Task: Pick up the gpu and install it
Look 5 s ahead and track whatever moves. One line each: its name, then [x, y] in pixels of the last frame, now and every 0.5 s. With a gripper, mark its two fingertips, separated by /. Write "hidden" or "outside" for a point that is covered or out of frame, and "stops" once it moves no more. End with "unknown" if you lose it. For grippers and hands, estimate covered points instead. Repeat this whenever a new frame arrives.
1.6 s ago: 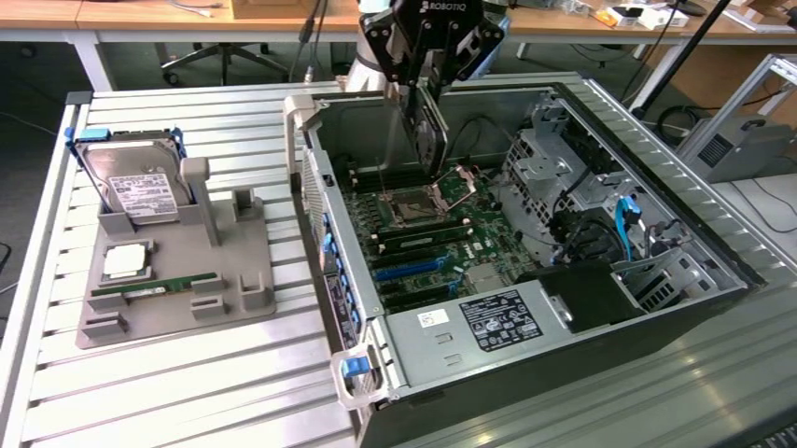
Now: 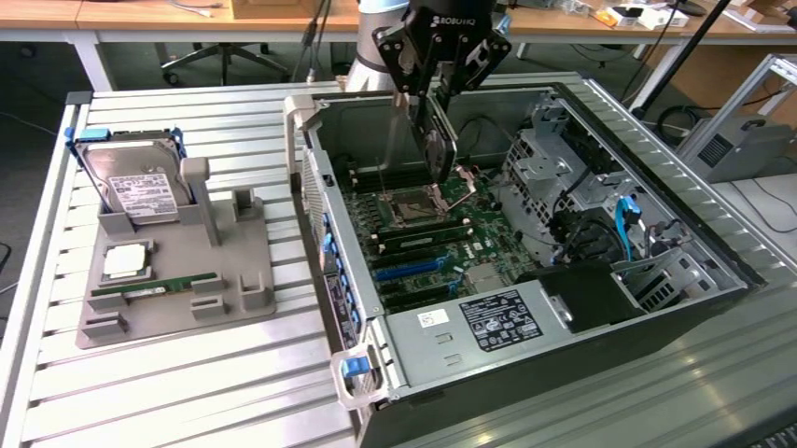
graphics card with metal bracket: [430, 131] [431, 133] [432, 135] [433, 137] [433, 140] [432, 143] [431, 146] [431, 148] [432, 151] [433, 154] [434, 158]
gripper: [435, 118]/[417, 119] [436, 121]/[419, 122] [437, 123]/[420, 124] [437, 126]/[420, 127] [436, 128]/[419, 129] [436, 130]/[419, 131] [436, 133]/[419, 134] [436, 136]/[419, 137] [436, 138]/[419, 139] [437, 143]/[421, 144] [438, 148]/[422, 150]

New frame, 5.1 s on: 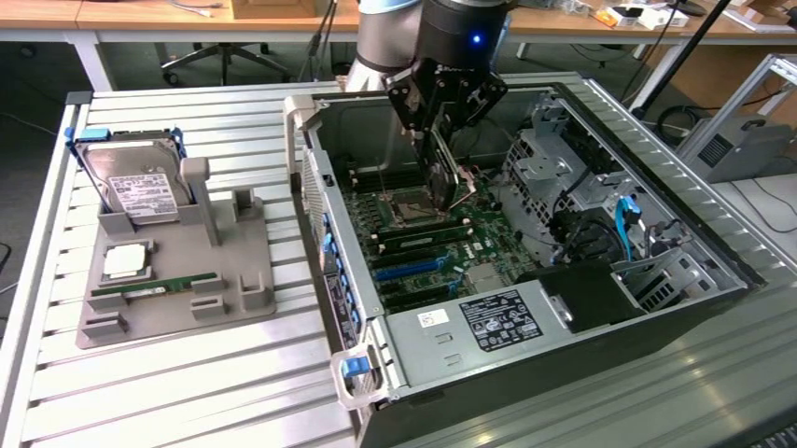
graphics card with metal bracket: [435, 159] [440, 162] [446, 164] [452, 165] stops
gripper: [438, 149]/[422, 151] [440, 154]/[424, 155] [448, 156]/[432, 157] [456, 156]/[440, 157] stops

